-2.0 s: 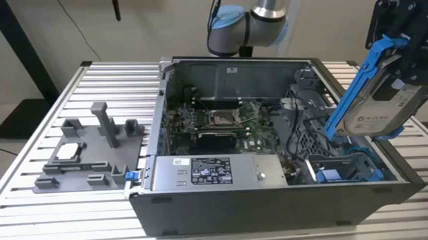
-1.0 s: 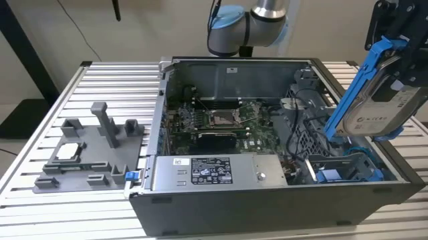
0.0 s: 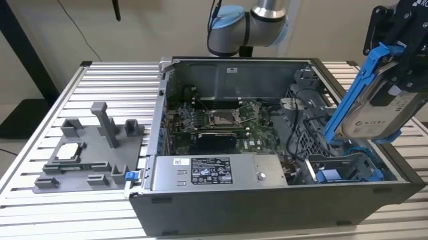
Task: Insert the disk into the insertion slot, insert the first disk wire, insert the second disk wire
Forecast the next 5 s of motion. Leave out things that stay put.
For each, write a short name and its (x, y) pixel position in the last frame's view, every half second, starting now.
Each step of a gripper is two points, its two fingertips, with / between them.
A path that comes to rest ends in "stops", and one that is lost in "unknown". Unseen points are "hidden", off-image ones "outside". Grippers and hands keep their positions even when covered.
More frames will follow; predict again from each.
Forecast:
hard disk in blue caddy: (379, 99) (380, 104) (380, 106) (379, 107) (379, 108) (377, 111) (373, 116) (369, 120) (365, 125) (361, 128) (358, 132)
gripper: (372, 98)/(372, 98) (372, 102)/(372, 102) (372, 106)/(372, 106) (372, 106)/(372, 106) (372, 106)/(372, 106) (370, 108)/(370, 108) (367, 113)/(367, 113) (364, 118)/(364, 118) (362, 122)/(362, 122) (359, 126)/(359, 126) (356, 129)/(356, 129)

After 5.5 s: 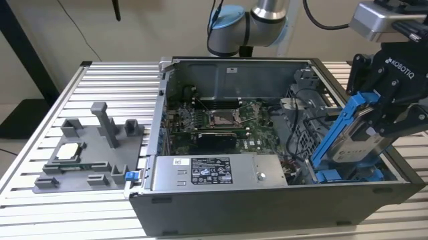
hard disk in blue caddy: (354, 135) (350, 140) (347, 145) (344, 149) (340, 154) (334, 167) (328, 181) stops
gripper: (354, 133)/(354, 133) (351, 136)/(351, 136) (349, 138)/(349, 138) (345, 141)/(345, 141) (342, 143)/(342, 143) (334, 117)/(363, 158) (338, 109)/(368, 151) (336, 105)/(365, 145) (333, 101)/(361, 139) (330, 96)/(356, 133) (328, 95)/(353, 131)

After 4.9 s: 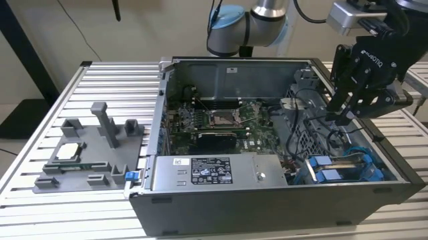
gripper: (328, 95)/(354, 131) (327, 95)/(351, 132) (327, 94)/(350, 131) (326, 94)/(349, 131) (323, 93)/(346, 130) (324, 92)/(346, 129) (325, 91)/(347, 129) (331, 114)/(331, 114) (331, 114)/(331, 114) (335, 117)/(335, 117) (340, 123)/(340, 123)

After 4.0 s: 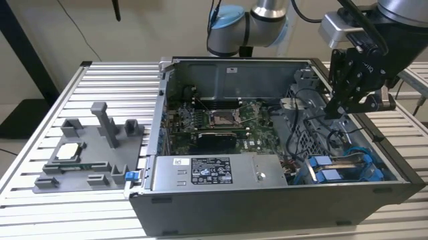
black disk wire: (322, 117) (324, 119) (327, 122) (329, 124) (330, 125) (331, 126) (332, 129) (334, 131) (335, 134) stops
gripper: (331, 114)/(331, 114) (335, 117)/(335, 117) (340, 123)/(340, 123) (345, 128)/(345, 128) (345, 129)/(345, 129) (346, 130)/(346, 130) (348, 134)/(348, 134) (351, 139)/(351, 139) (353, 144)/(353, 144) (353, 147)/(353, 147) (355, 148)/(355, 148)

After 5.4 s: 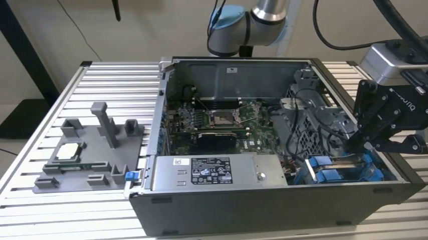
gripper: (355, 148)/(355, 148) (355, 148)/(355, 148) (355, 148)/(355, 148) (355, 150)/(355, 150) (361, 152)/(361, 152) (363, 154)/(363, 154) (363, 154)/(363, 154) (363, 154)/(363, 154) (362, 154)/(362, 154) (360, 156)/(360, 156) (357, 156)/(357, 156)

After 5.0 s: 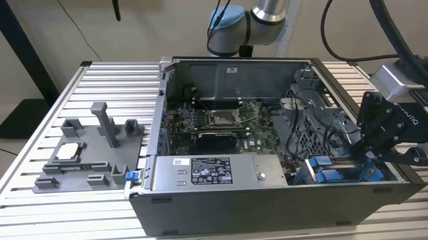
gripper: (357, 156)/(357, 156) (355, 154)/(355, 154) (354, 154)/(354, 154) (354, 153)/(354, 153) (354, 154)/(354, 154) (354, 155)/(354, 155) (353, 155)/(353, 155) (354, 155)/(354, 155) (354, 155)/(354, 155) (352, 156)/(352, 156) (346, 132)/(371, 174)

